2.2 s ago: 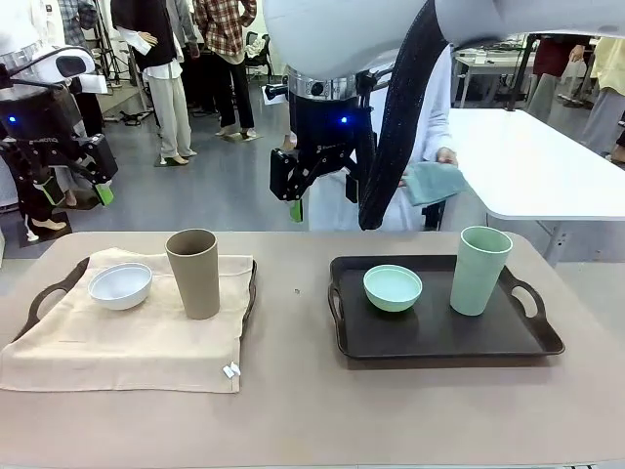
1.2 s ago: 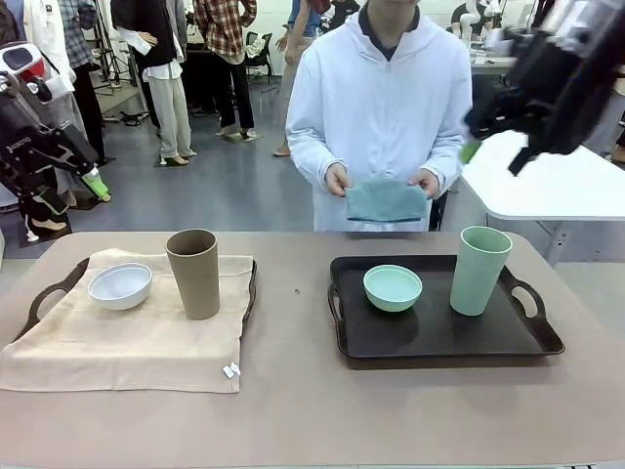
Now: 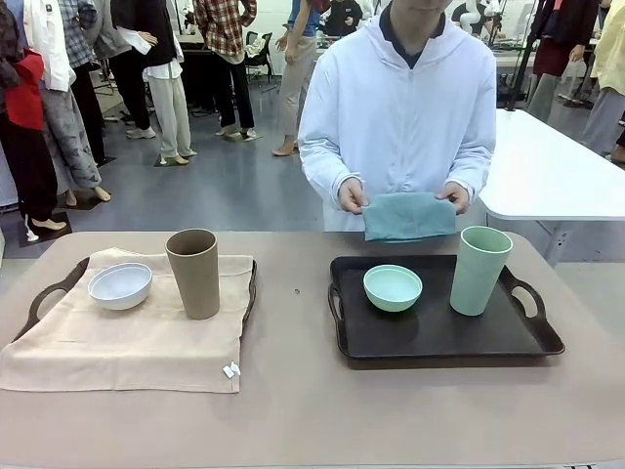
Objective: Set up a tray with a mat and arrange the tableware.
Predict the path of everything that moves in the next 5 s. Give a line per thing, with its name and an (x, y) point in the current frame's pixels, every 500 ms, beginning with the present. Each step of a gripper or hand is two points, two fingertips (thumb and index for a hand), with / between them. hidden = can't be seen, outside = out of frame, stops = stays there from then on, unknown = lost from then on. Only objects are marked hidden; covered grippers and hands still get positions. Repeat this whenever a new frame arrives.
teal cloth mat: (408, 217) (394, 212) (379, 208) (379, 204) (388, 200) (395, 197) (392, 198) (394, 201) (392, 201) (388, 199) (390, 195)
hand on the left: (367, 203)/(362, 211) (353, 200)/(348, 209) (338, 198)/(334, 206) (346, 183)/(344, 196) (370, 161)/(372, 182) (390, 145)/(394, 170) (396, 152)/(398, 167) (400, 160)/(401, 171) (397, 160)/(399, 169) (390, 156)/(392, 164) (373, 155)/(374, 161)
hand on the right: (437, 196)/(451, 202) (420, 190)/(433, 196) (403, 183)/(415, 189) (396, 173)/(406, 181) (395, 159)/(403, 171) (395, 148)/(401, 163) (404, 145)/(407, 162) (405, 151)/(411, 164) (403, 152)/(408, 163) (407, 149)/(408, 158) (426, 146)/(424, 155)
robot's left gripper: outside outside outside outside outside (40, 165)/(18, 198) (140, 178)/(103, 199) (222, 192)/(177, 203) (221, 187)/(175, 199) (241, 193)/(197, 201) (311, 209)/(270, 208)
robot's right gripper: outside outside outside outside outside outside (615, 204)/(604, 211) (599, 224)/(587, 235) (600, 223)/(588, 234) (587, 213)/(581, 230) (548, 219)/(557, 246)

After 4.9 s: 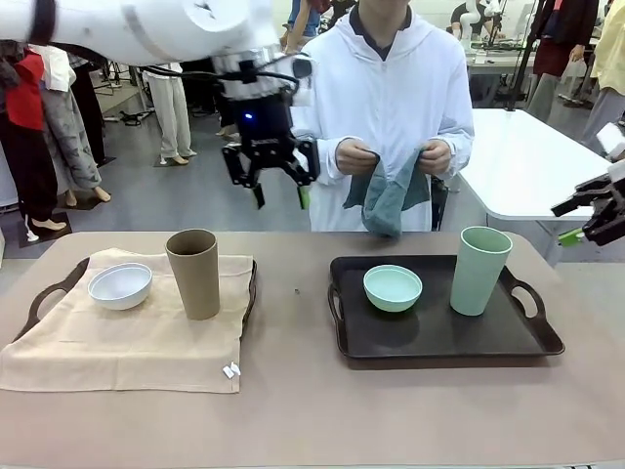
teal cloth mat: (388, 194) (397, 197) (393, 194) (394, 182) (394, 174) (394, 176) (398, 173) (406, 168) (399, 176) (394, 182) (395, 184)
hand on the left: (375, 155)/(376, 162) (363, 151)/(364, 157) (314, 159)/(316, 168) (313, 151)/(315, 159) (330, 135)/(335, 140) (376, 107)/(387, 106) (384, 111)/(394, 115) (381, 119)/(388, 127) (388, 116)/(393, 123) (393, 117)/(396, 124) (394, 121)/(398, 128)
hand on the right: (423, 147)/(421, 155) (439, 146)/(438, 155) (463, 152)/(470, 160) (481, 144)/(478, 152) (475, 141)/(466, 147) (434, 146)/(421, 147) (421, 120)/(412, 126) (436, 99)/(431, 109) (419, 104)/(415, 114) (407, 113)/(403, 123) (405, 121)/(401, 130)
robot's left gripper: (301, 206)/(260, 207) (339, 220)/(301, 214) (334, 213)/(295, 208) (358, 227)/(318, 223) (371, 257)/(332, 254) (373, 274)/(335, 270) (373, 274)/(335, 271) (382, 273)/(345, 273) (385, 273)/(349, 273) (383, 277)/(348, 277) (376, 286)/(358, 287)
robot's right gripper: (557, 214)/(562, 240) (531, 231)/(549, 258) (535, 231)/(553, 257) (512, 251)/(538, 275) (501, 259)/(527, 282) (487, 264)/(511, 290) (484, 263)/(508, 290) (472, 268)/(497, 295) (465, 270)/(490, 297) (453, 273)/(476, 301) (452, 286)/(462, 298)

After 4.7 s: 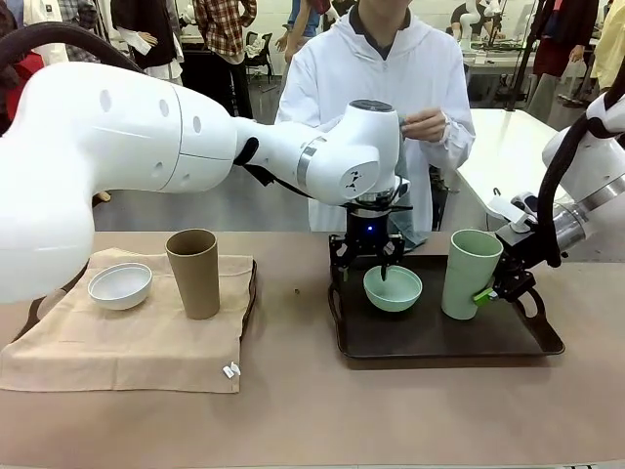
light green bowl: (393, 287) (393, 287) (394, 287) (399, 277) (415, 237) (421, 212) (422, 206) stops
tall light green cup: (470, 274) (470, 274) (470, 273) (481, 260) (531, 200) (555, 173) (561, 169) stops
teal cloth mat: (394, 183) (396, 185) (398, 184) (397, 168) (395, 143) (407, 175) (421, 240) (446, 279) (442, 327) (441, 323) (440, 319)
hand on the left: (394, 119)/(397, 126) (394, 122)/(398, 129) (378, 124)/(382, 131) (324, 113)/(326, 120) (304, 82)/(309, 90) (314, 122)/(321, 132) (332, 201)/(341, 215) (343, 270)/(349, 287) (342, 309)/(331, 346) (336, 282)/(327, 306) (329, 255)/(323, 267)
hand on the right: (405, 119)/(400, 128) (405, 122)/(401, 131) (423, 123)/(418, 132) (481, 107)/(481, 116) (498, 53)/(492, 65) (526, 106)/(522, 119) (565, 215)/(564, 229) (588, 275)/(581, 294) (568, 312)/(580, 331) (532, 282)/(541, 295) (495, 253)/(503, 258)
robot's left gripper: (383, 279)/(348, 280) (369, 288)/(366, 288) (372, 289)/(365, 289) (369, 285)/(367, 285) (381, 239)/(379, 239) (386, 198)/(383, 198) (384, 206)/(381, 206) stops
robot's right gripper: (451, 275)/(474, 302) (455, 288)/(461, 296) (456, 291)/(458, 294) (455, 275)/(474, 298) (502, 208)/(528, 234) (530, 175)/(560, 203) (528, 182)/(558, 209) stops

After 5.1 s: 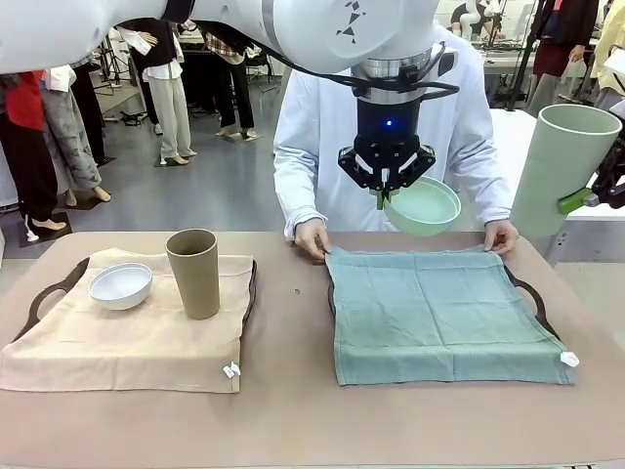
light green bowl: (422, 206) (422, 206) (421, 211) (416, 230) (404, 254) (398, 266) (398, 272) (398, 281) (397, 290) stops
tall light green cup: (561, 168) (561, 168) (555, 182) (534, 224) (516, 257) (509, 261) (502, 264) (492, 273) (482, 282) stops
hand on the left: (328, 250)/(322, 259) (305, 235)/(299, 241) outside outside outside outside outside outside outside outside outside
hand on the right: (487, 247)/(495, 251) (452, 233)/(457, 239) outside outside outside outside outside outside outside outside outside
robot's left gripper: (385, 206)/(382, 206) (385, 206)/(382, 206) (385, 207)/(382, 207) (385, 231)/(382, 232) (370, 267)/(368, 267) (369, 269)/(367, 269) (371, 278)/(368, 278) (371, 287)/(369, 287) (388, 289)/(354, 291) (381, 288)/(355, 290) (378, 268)/(342, 269)
robot's right gripper: (529, 181)/(558, 208) (529, 181)/(558, 208) (528, 182)/(558, 209) (502, 237)/(529, 266) (488, 269)/(514, 297) (488, 271)/(512, 298) (467, 271)/(487, 297) (461, 286)/(480, 311) (462, 284)/(482, 311) (487, 274)/(509, 304) (538, 256)/(555, 280)

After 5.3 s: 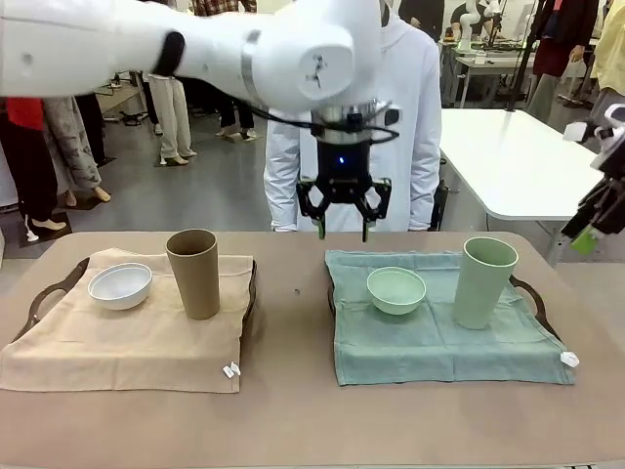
robot's left gripper: (365, 241)/(325, 239) (343, 192)/(302, 190) (344, 197)/(303, 195) (345, 196)/(304, 195) (346, 195)/(304, 194) (273, 153)/(236, 164) (137, 166)/(110, 187) (55, 184)/(36, 209) (54, 186)/(37, 213) (20, 175)/(9, 209) outside
robot's right gripper: (567, 237)/(576, 251) (594, 195)/(573, 209) (600, 197)/(579, 211) (597, 197)/(577, 211) (601, 197)/(581, 211) outside outside outside outside outside outside

